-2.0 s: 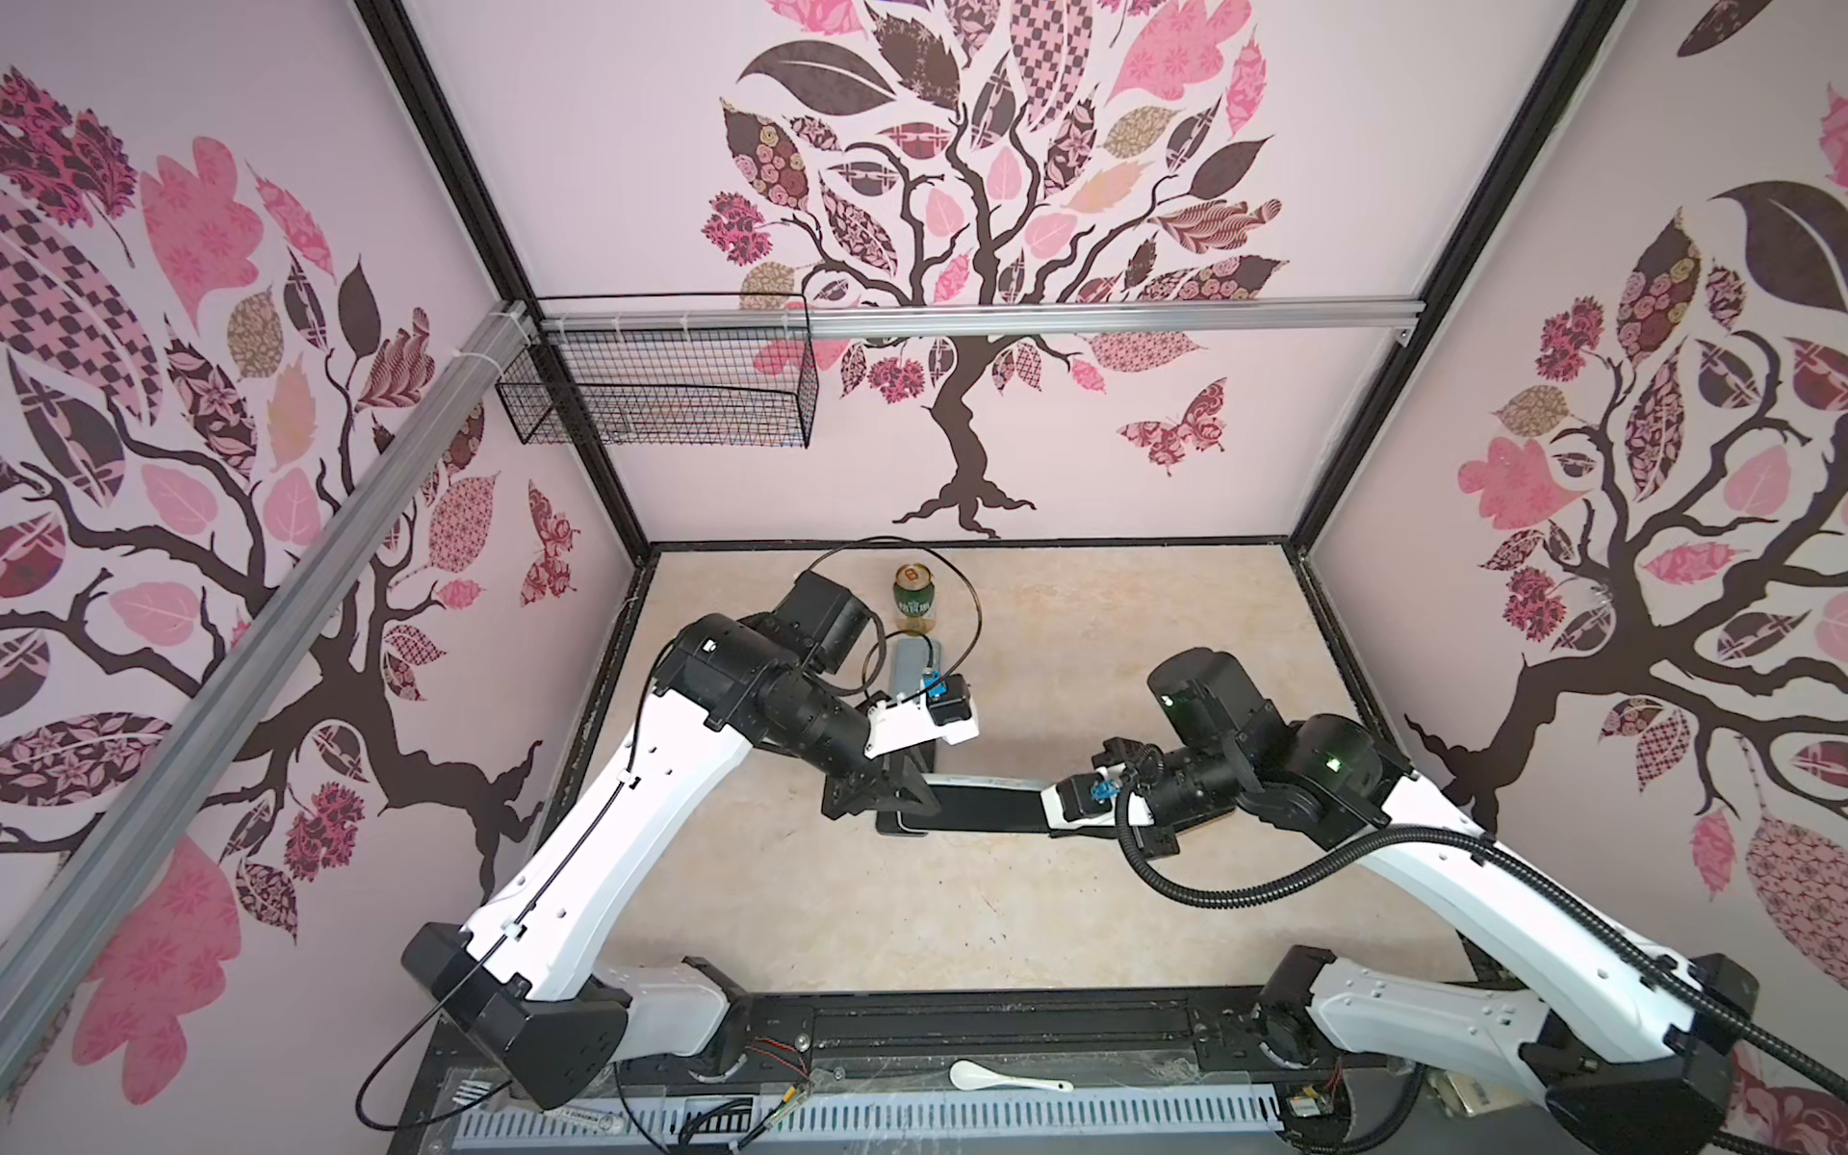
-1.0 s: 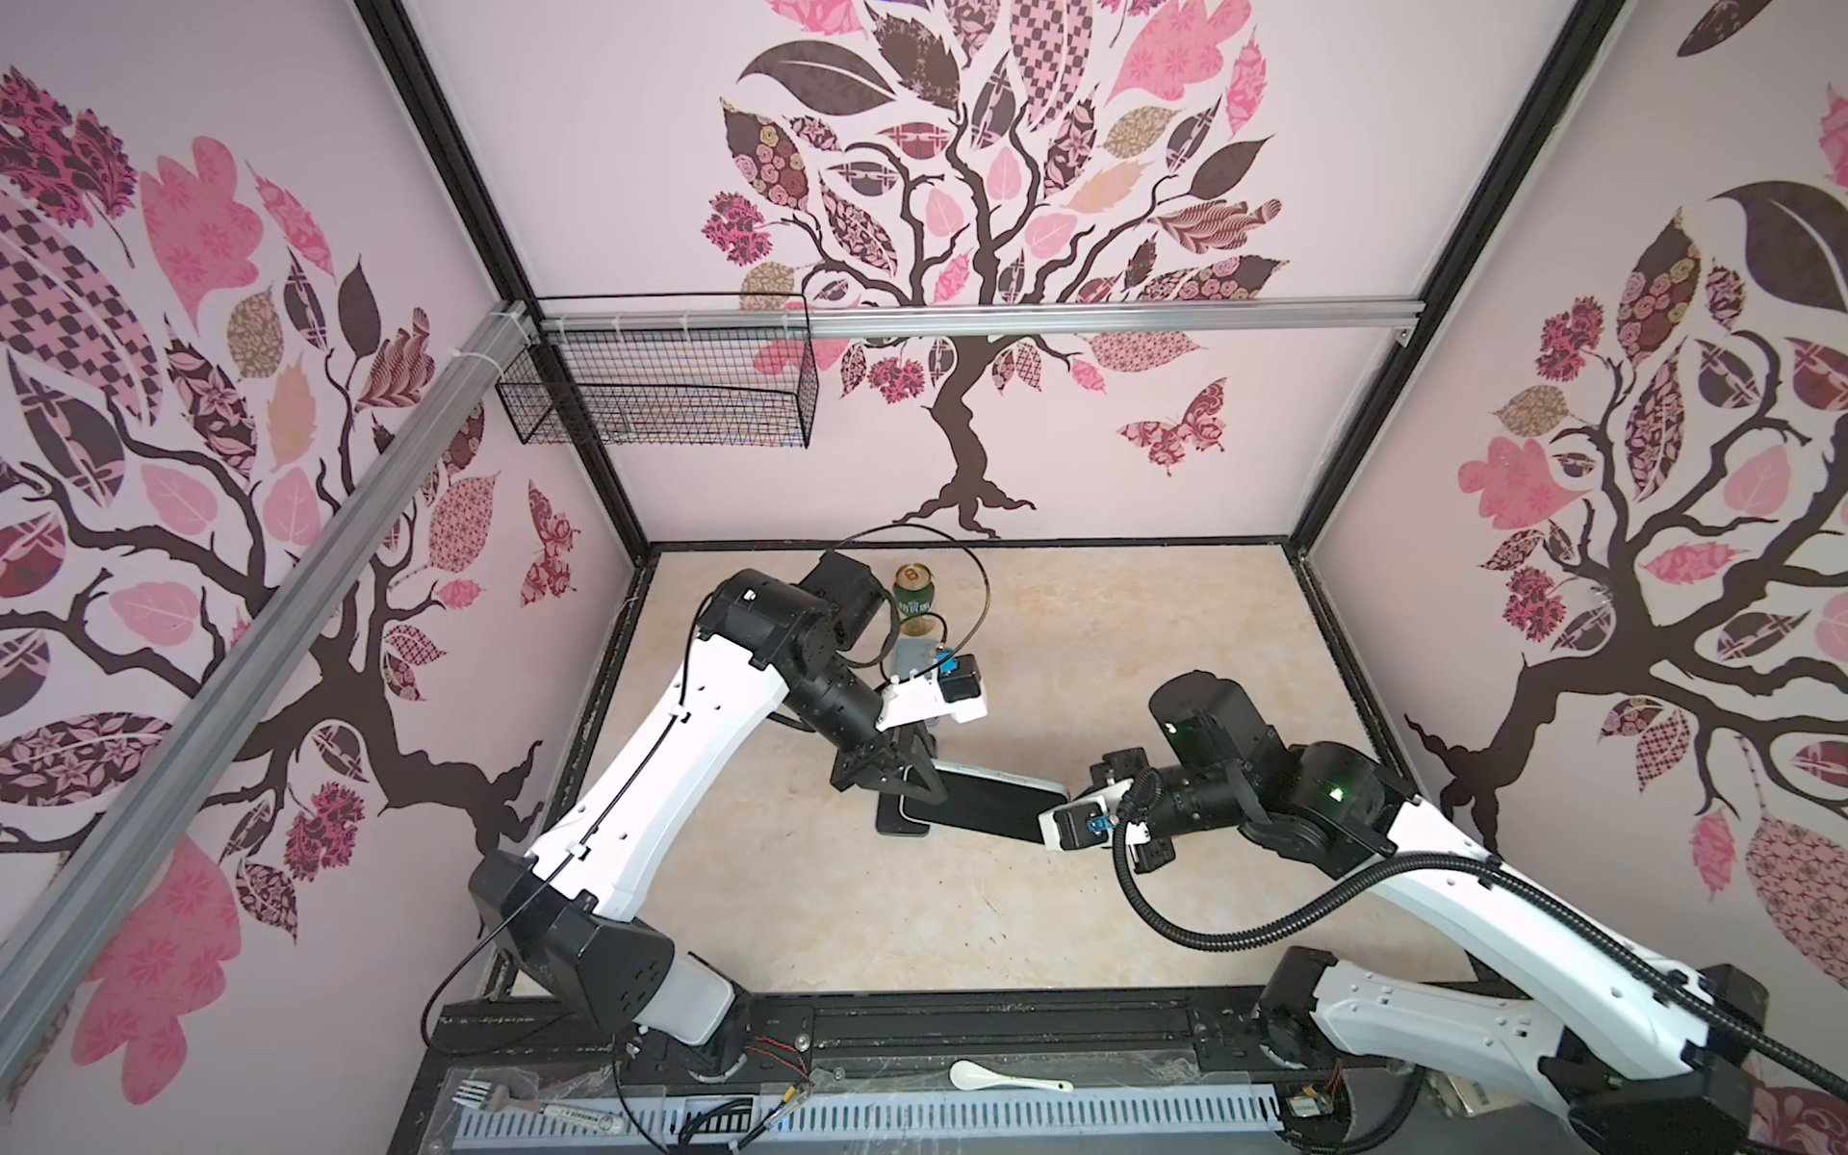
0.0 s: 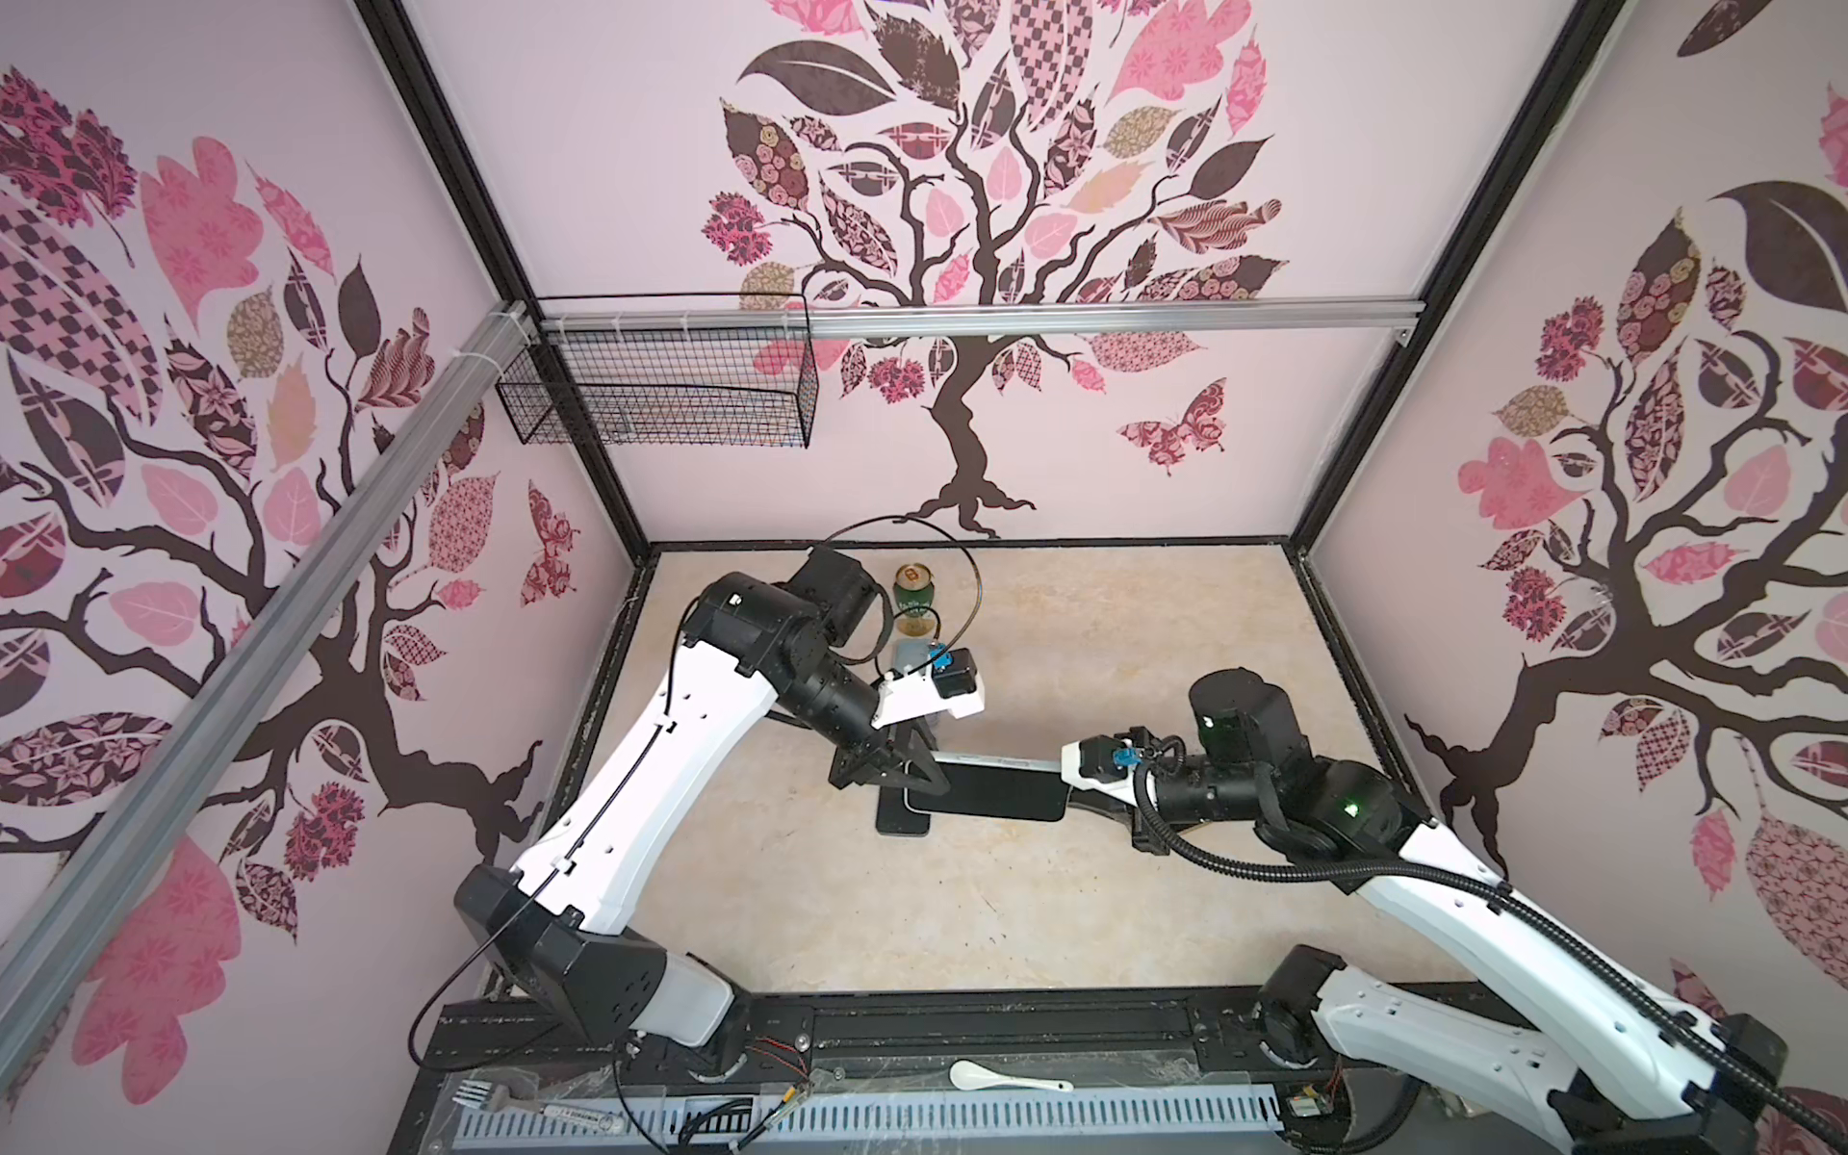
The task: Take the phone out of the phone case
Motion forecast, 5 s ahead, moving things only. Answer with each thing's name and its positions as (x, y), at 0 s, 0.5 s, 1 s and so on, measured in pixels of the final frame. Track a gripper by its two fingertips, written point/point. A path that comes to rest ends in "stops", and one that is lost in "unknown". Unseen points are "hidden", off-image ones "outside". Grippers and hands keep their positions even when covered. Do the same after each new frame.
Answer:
black smartphone: (985, 788) (986, 781) (986, 767) (976, 731) (988, 709) (1008, 733) stops
light blue phone case: (985, 785) (986, 778) (986, 764) (976, 728) (988, 706) (1008, 731) stops
robot's left gripper: (945, 778)/(944, 787) (944, 772)/(943, 781) (938, 770)/(938, 780) (936, 748)/(939, 759) (948, 733)/(950, 744) (962, 752)/(963, 764) stops
robot's right gripper: (1048, 797)/(1048, 792) (1049, 775)/(1050, 771) (1066, 775)/(1071, 731) (1079, 768)/(1091, 718) (1090, 763)/(1097, 706) (1100, 773)/(1103, 719) (1094, 770)/(1098, 718) (1082, 764)/(1086, 715) (1087, 752)/(1098, 702) (1086, 763)/(1095, 713) (1085, 766)/(1092, 716)

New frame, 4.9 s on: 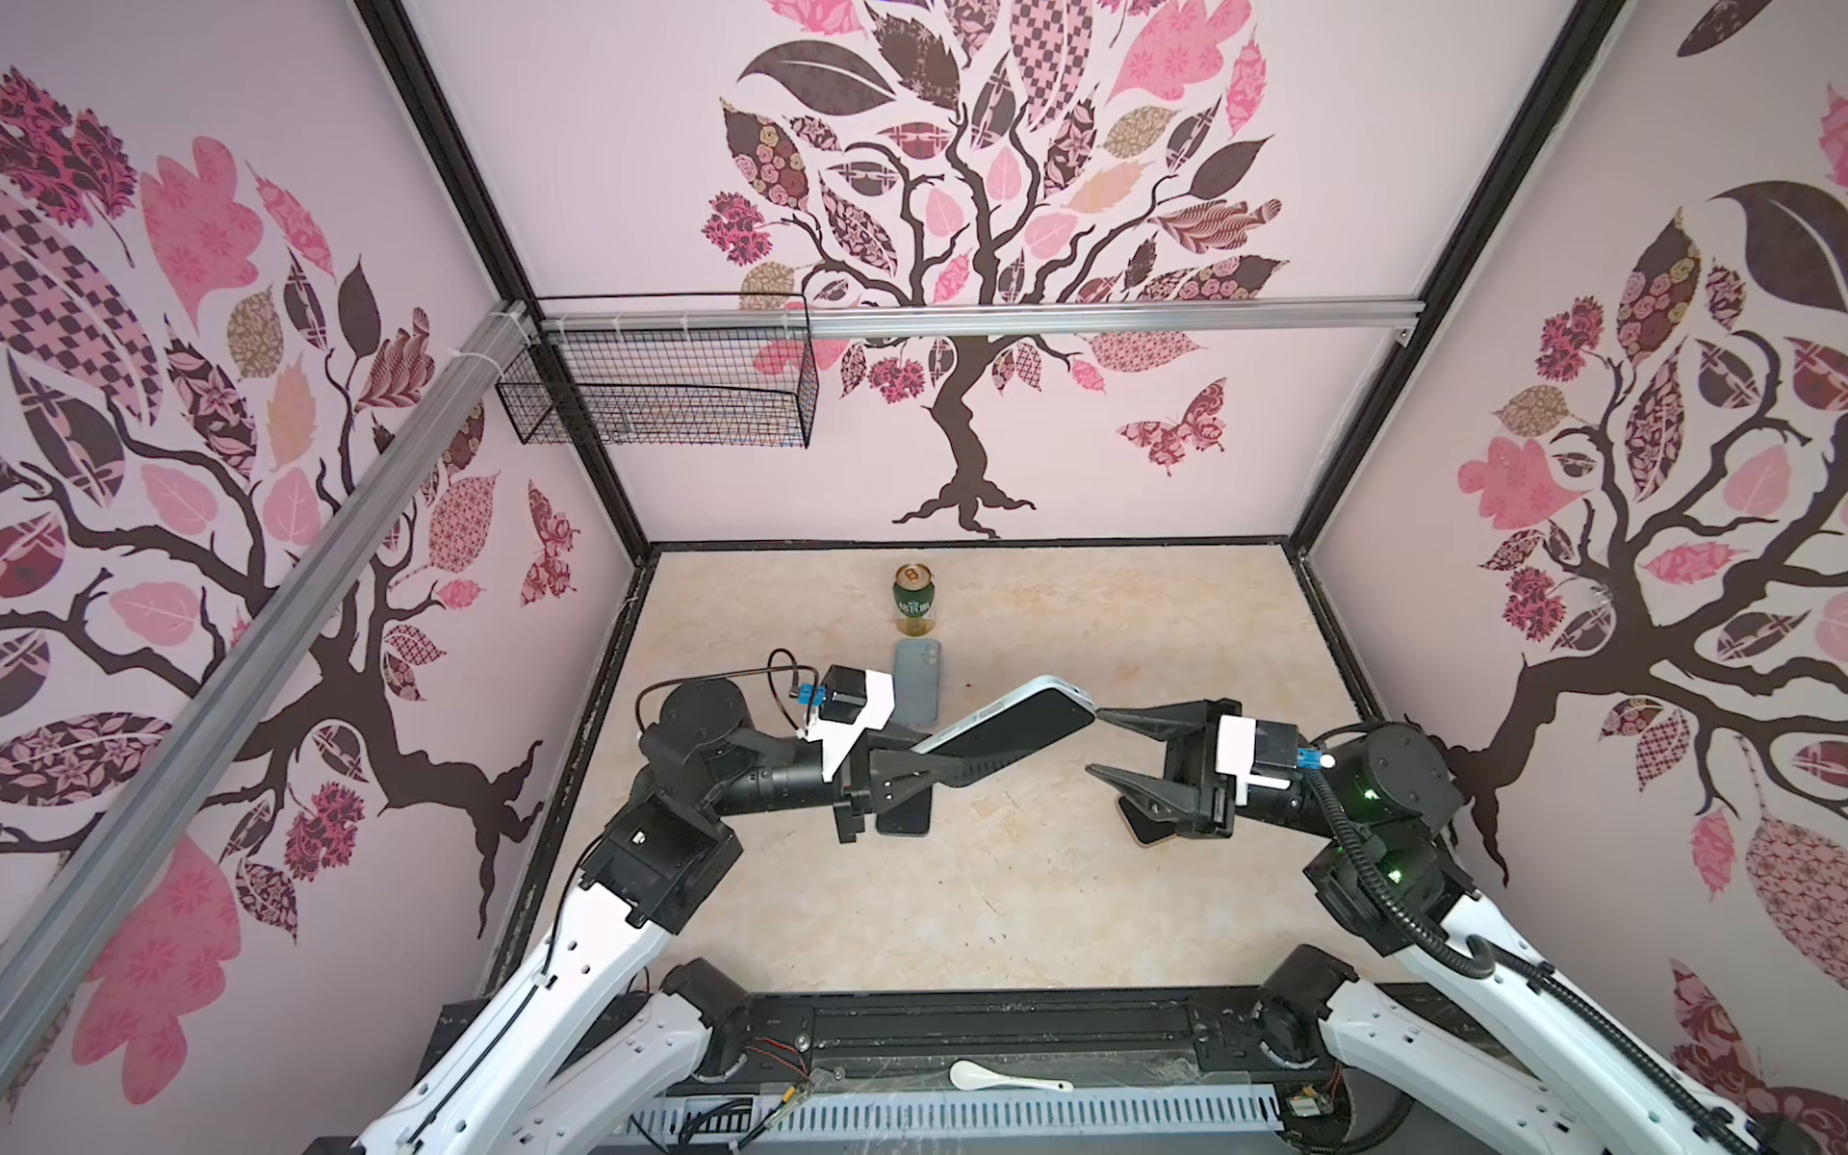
black smartphone: (1005, 733) (1008, 733) (1022, 741) (1025, 717) (1011, 694) (1005, 685) (1013, 681) (1023, 687) (1031, 709) (1045, 737) (1057, 764)
light blue phone case: (1005, 731) (1008, 731) (1020, 735) (1022, 711) (1008, 686) (1003, 675) (1009, 666) (1017, 670) (1026, 692) (1038, 721) (1047, 749)
robot's left gripper: (962, 755)/(963, 766) (967, 758)/(968, 769) (976, 763)/(977, 775) (982, 732)/(984, 744) (966, 704)/(967, 716) (962, 699)/(963, 712) (969, 690)/(970, 702) (974, 691)/(975, 704) (967, 682)/(976, 720) (927, 666)/(956, 711) (960, 686)/(986, 727)
robot's right gripper: (1086, 767)/(1094, 717) (1084, 763)/(1091, 715) (1072, 774)/(1071, 726) (1074, 741)/(1068, 695) (1064, 707)/(1057, 664) (1058, 688)/(1054, 659) (1061, 672)/(1057, 647) (1061, 662)/(1059, 648) (1046, 693)/(1047, 678) (1031, 736)/(1034, 724) (1022, 758)/(1022, 747)

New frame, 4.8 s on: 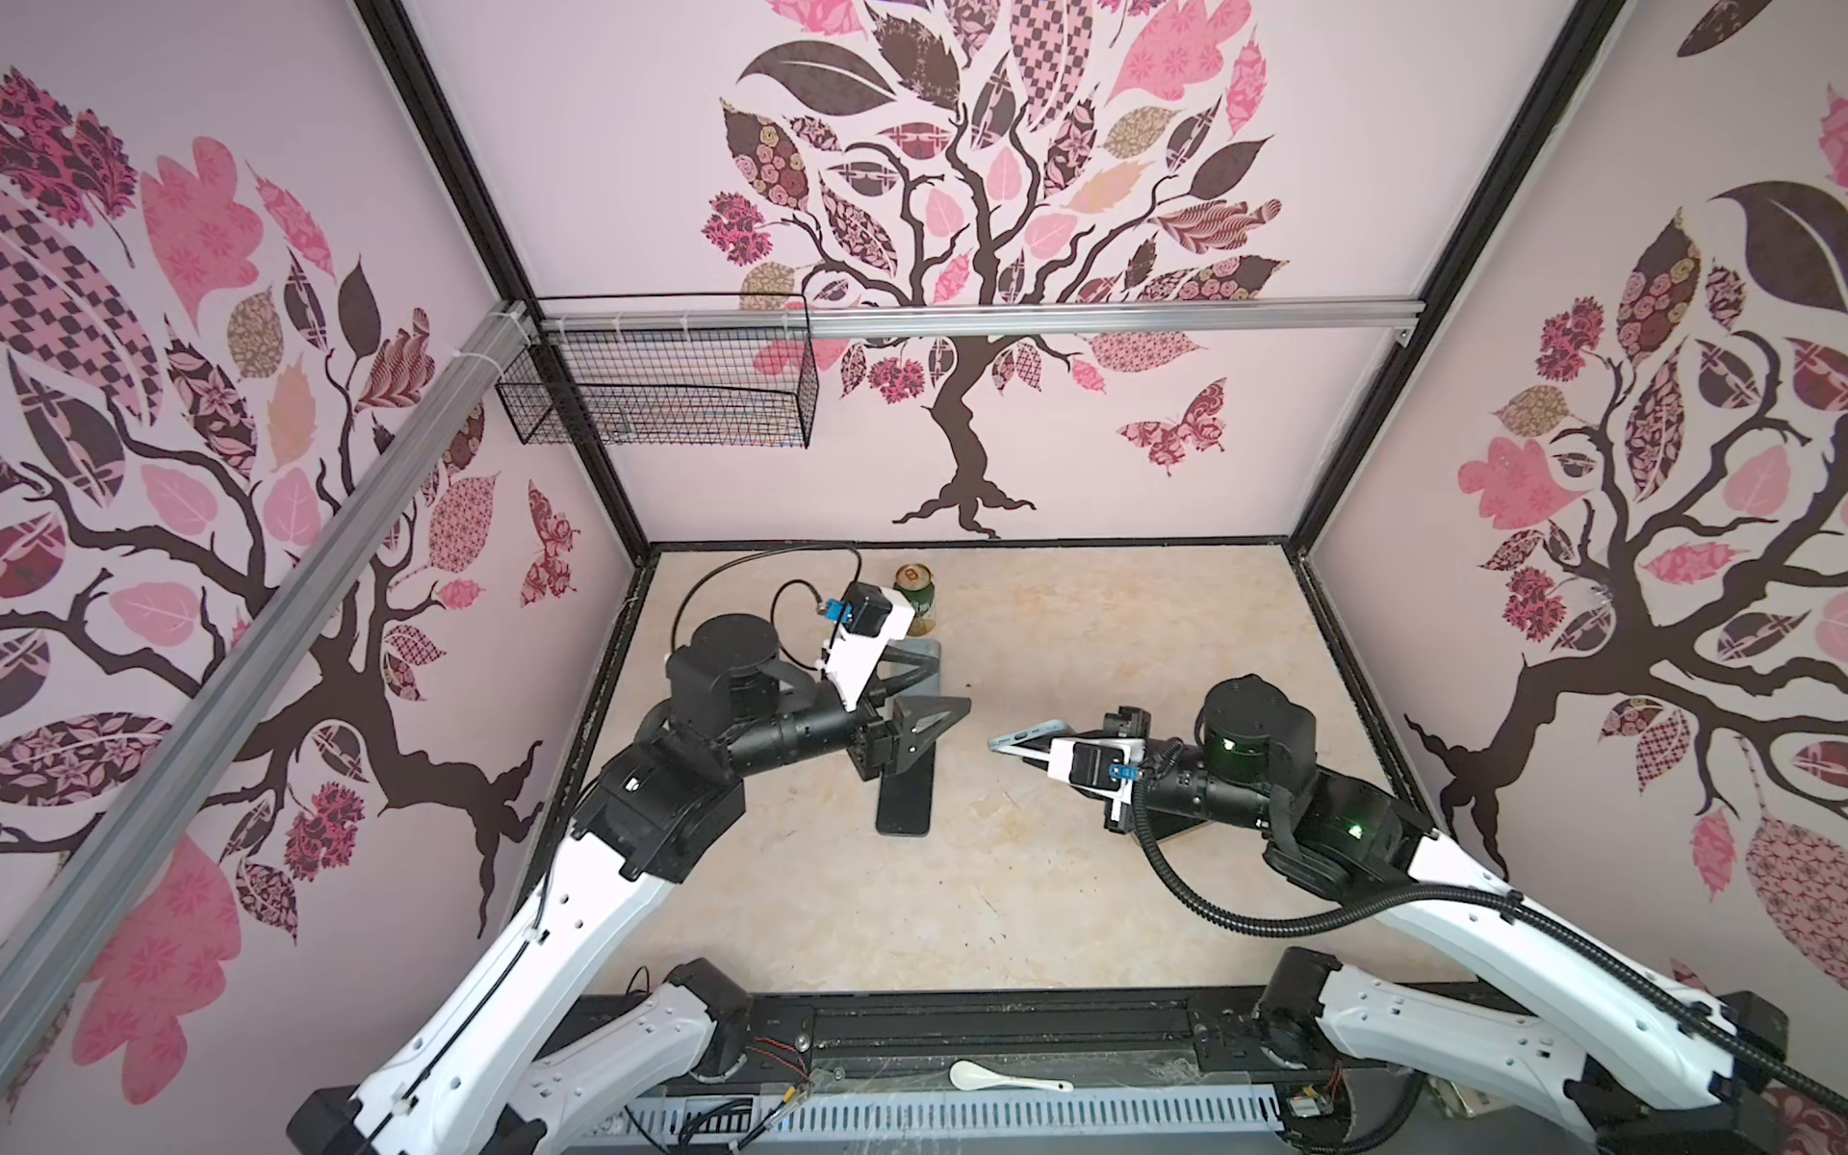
black smartphone: (1057, 759) (1057, 770) (1057, 777) (1057, 777) (1057, 777) (1055, 794) (1072, 780) (1095, 759) (1101, 764) stops
light blue phone case: (1048, 745) (1046, 754) (1045, 759) (1045, 759) (1045, 759) (1006, 729) (986, 732) (989, 748) (1012, 709) (1028, 684) (1031, 690)
robot's left gripper: (940, 665)/(969, 705) (998, 722)/(1020, 766) (1009, 723)/(1029, 762) (1013, 739)/(1026, 765) (1021, 755)/(1022, 759) (998, 722)/(1001, 726) (967, 701)/(970, 704) (977, 739)/(979, 740) (999, 680)/(1001, 681) (999, 642)/(1003, 641) (968, 626)/(999, 626)
robot's right gripper: (1023, 754)/(1025, 743) (1012, 771)/(1012, 761) (1010, 781)/(1009, 770) (1010, 783)/(1009, 773) (1011, 786)/(1011, 775) (1016, 795)/(1015, 784) (1033, 789)/(1034, 778) (1095, 696)/(1100, 691) (1101, 722)/(1106, 719) stops

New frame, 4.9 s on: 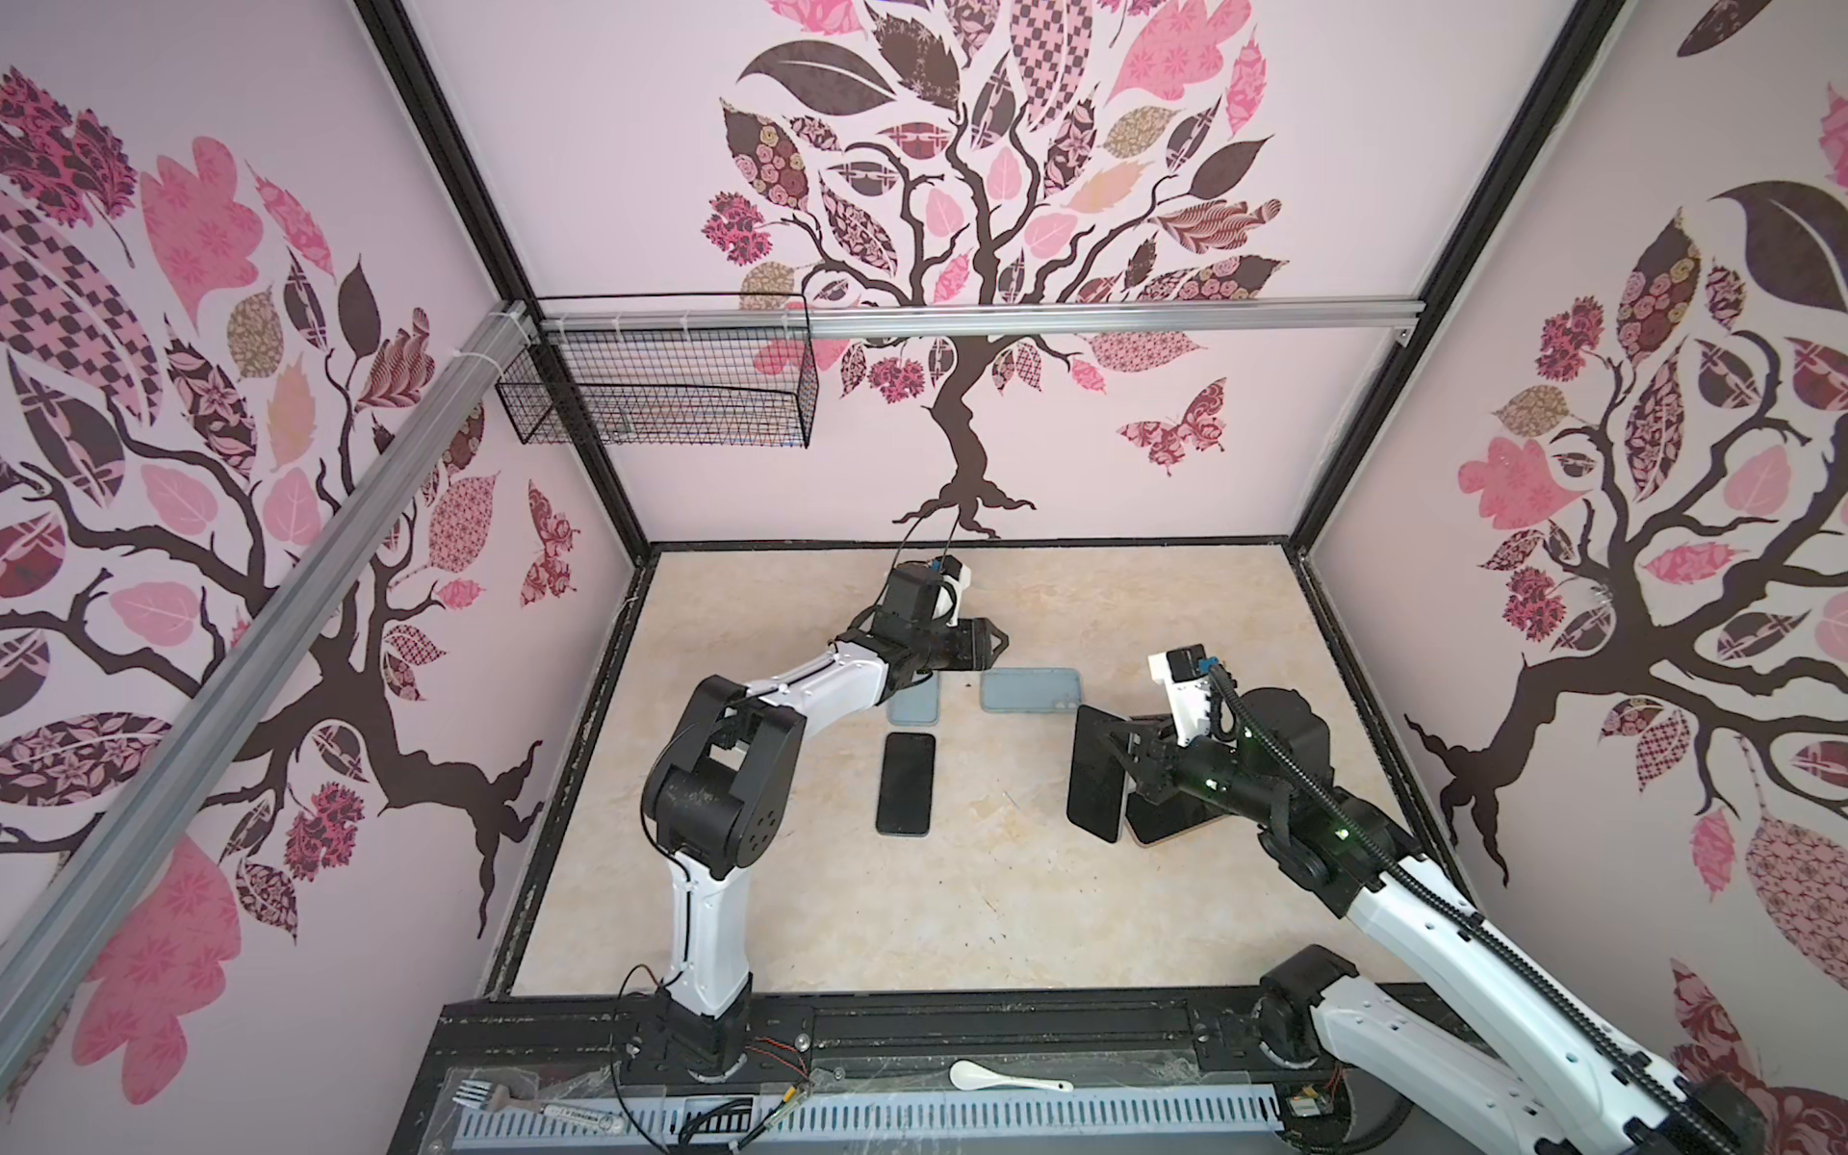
black smartphone: (1097, 774) (1067, 776) (1037, 778) (1019, 778) (1019, 774) (1016, 759) (1013, 748) (1013, 748) (1026, 762) (1046, 780) (1038, 786)
robot's left gripper: (973, 637)/(1003, 636) (955, 640)/(984, 652) (973, 735)/(987, 765) (999, 755)/(1006, 780) (1008, 773)/(1008, 776) (1002, 754)/(1002, 758) (1001, 747)/(1002, 750) (1001, 748)/(1002, 752) (961, 728)/(999, 765) (906, 743)/(966, 756) (862, 740)/(921, 725)
robot's right gripper: (1097, 726)/(1102, 723) (1077, 715)/(1080, 712) (1041, 715)/(1042, 711) (1028, 730)/(1027, 725) (1029, 725)/(1027, 720) (1051, 744)/(1040, 710) (1040, 747)/(1034, 727) (1034, 739)/(1033, 735) (1039, 730)/(1039, 727) (1064, 765)/(1068, 766) (1037, 779)/(1041, 780)

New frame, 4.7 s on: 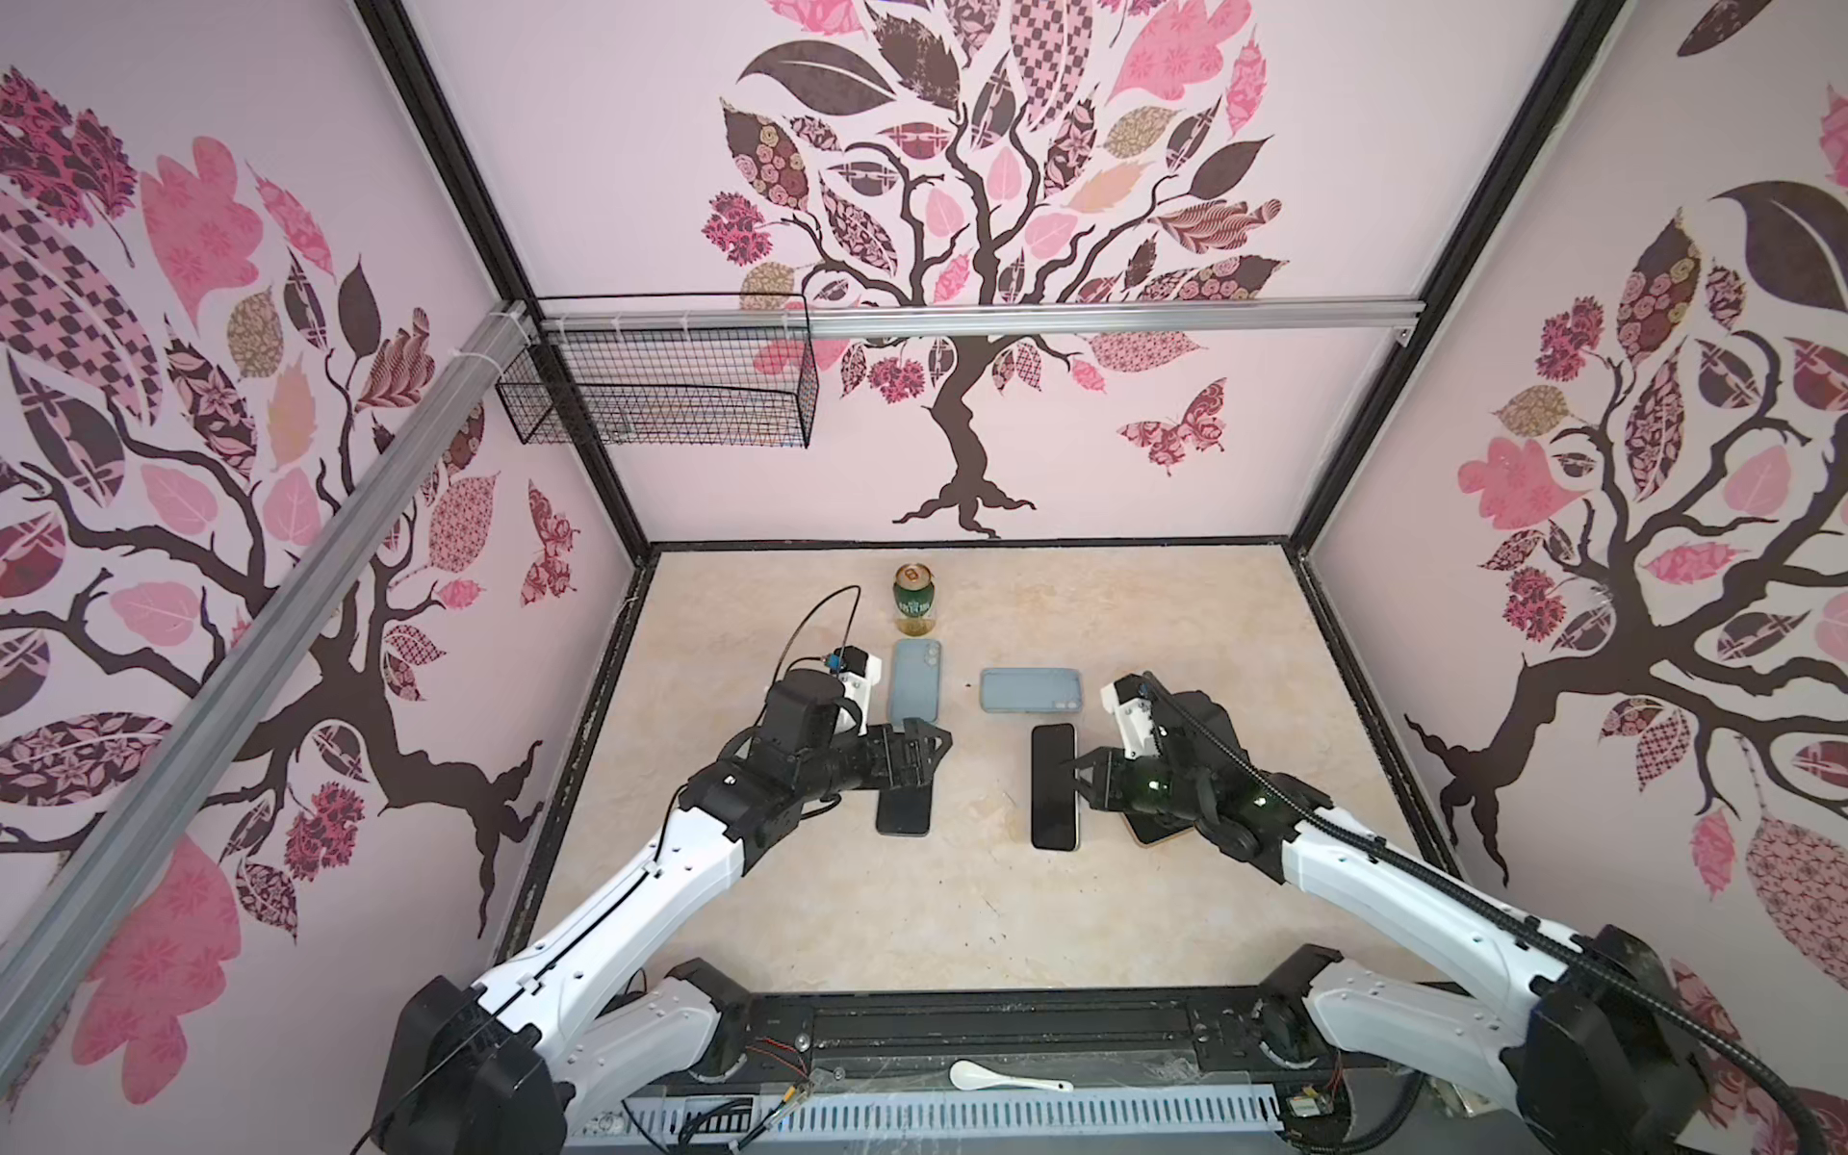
black smartphone: (1054, 785) (1028, 786) (1002, 787) (976, 788) stops
robot's left gripper: (890, 743)/(949, 739) (854, 746)/(914, 729) (852, 757)/(912, 741) (862, 763)/(924, 752) (868, 767)/(928, 757) (869, 767)/(929, 757) (870, 768)/(930, 759) (891, 761)/(957, 765) (874, 687)/(943, 691) (865, 675)/(933, 676) (867, 675)/(935, 676)
robot's right gripper: (1061, 770)/(1065, 770) (1015, 768)/(1018, 769) (992, 773)/(995, 775) (985, 771)/(988, 773) (983, 769)/(986, 771) (984, 765)/(990, 769) (990, 762)/(1003, 771) (1036, 741)/(1056, 753) (1045, 684)/(1063, 700) (1039, 689)/(1057, 708) (1034, 695)/(1051, 713)

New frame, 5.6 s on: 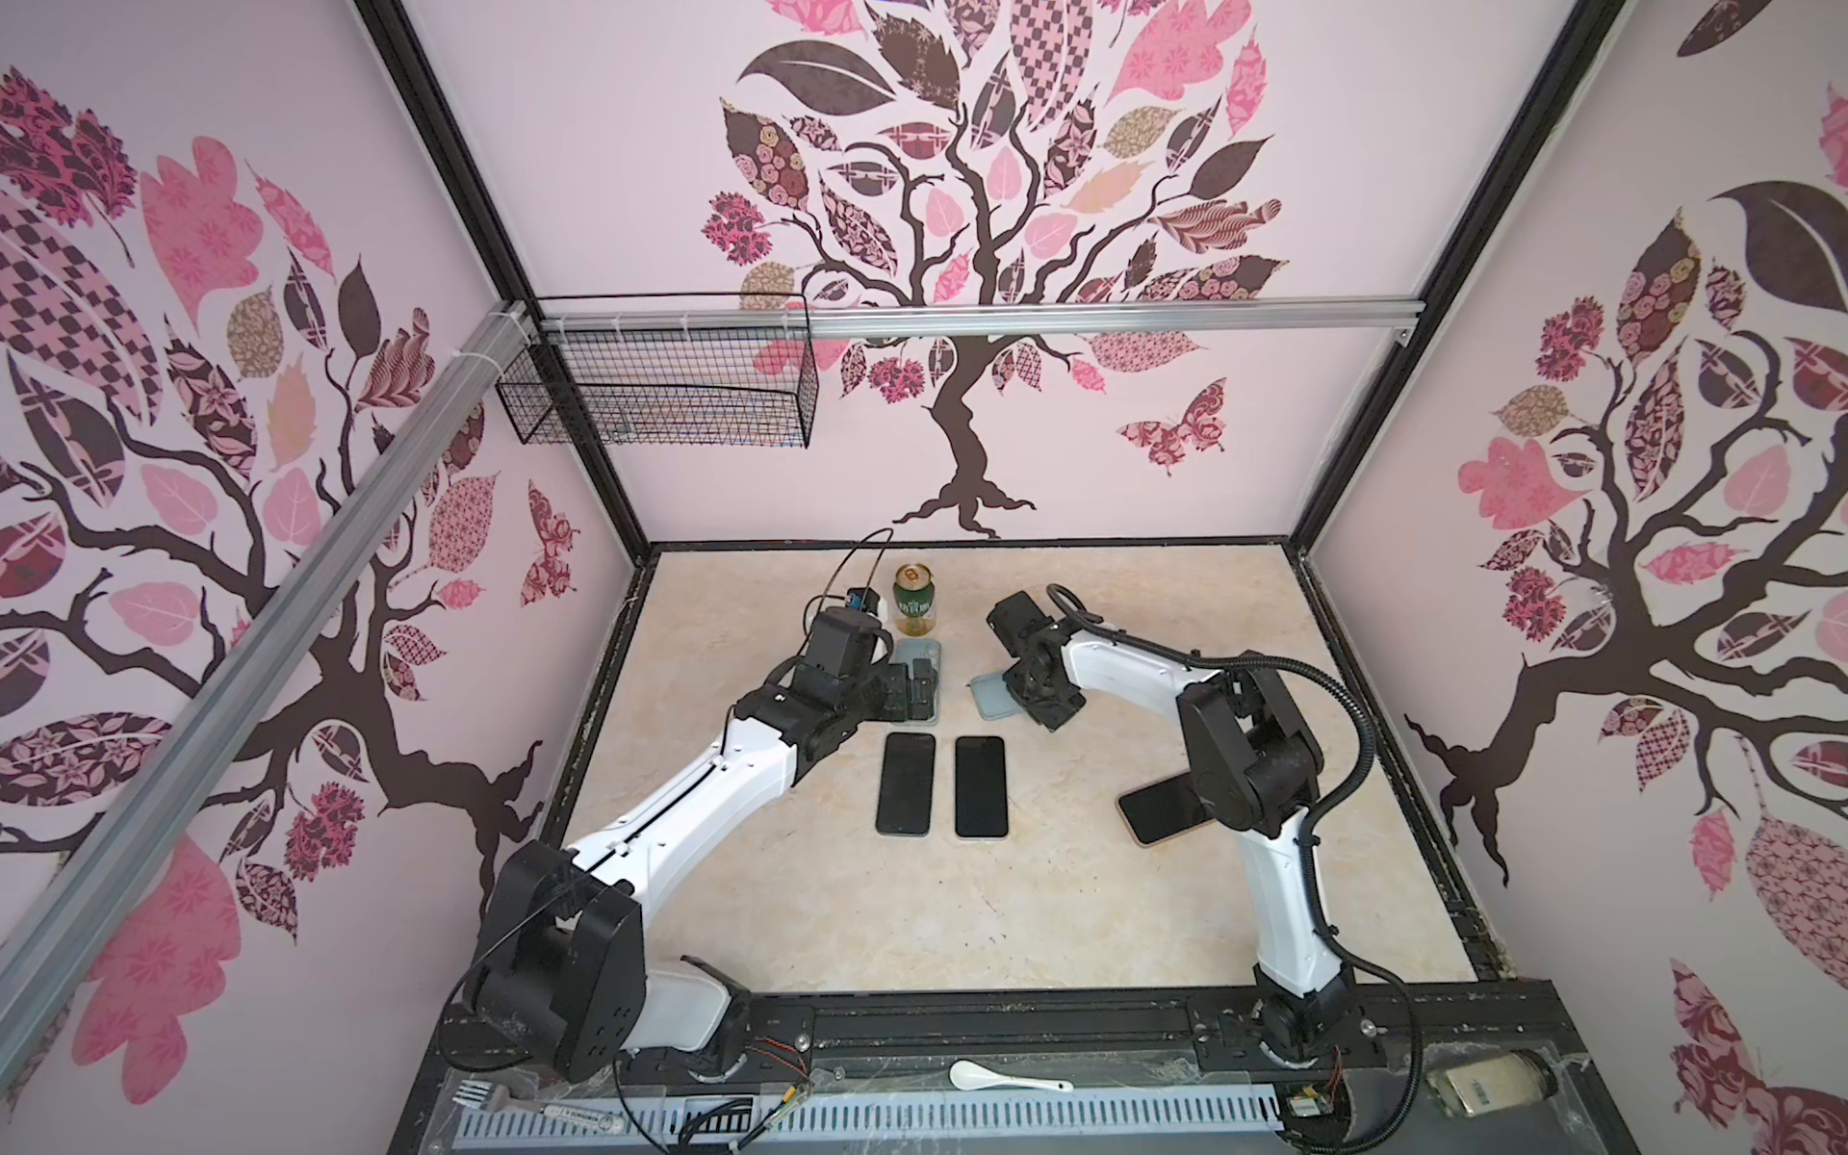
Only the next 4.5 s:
light blue phone case: (1019, 690) (1022, 685) (1031, 661) (987, 646) (977, 660) (979, 670) stops
robot's left gripper: (866, 675)/(934, 675) (861, 675)/(929, 676) (872, 679)/(933, 670) (847, 680)/(900, 655) (845, 686)/(897, 659) (848, 689)/(900, 662) (849, 689)/(901, 662) (877, 695)/(936, 682) (980, 764)/(1045, 786) (1053, 782)/(1115, 814)
robot's right gripper: (1034, 702)/(1041, 709) (1042, 698)/(1043, 699) (1055, 663)/(1055, 664) (1007, 627)/(1007, 627) (999, 648)/(999, 648) (1002, 662)/(1003, 662) (998, 668)/(1004, 669) (1004, 659)/(1026, 662) (1138, 720)/(1195, 742) (1170, 753)/(1231, 795)

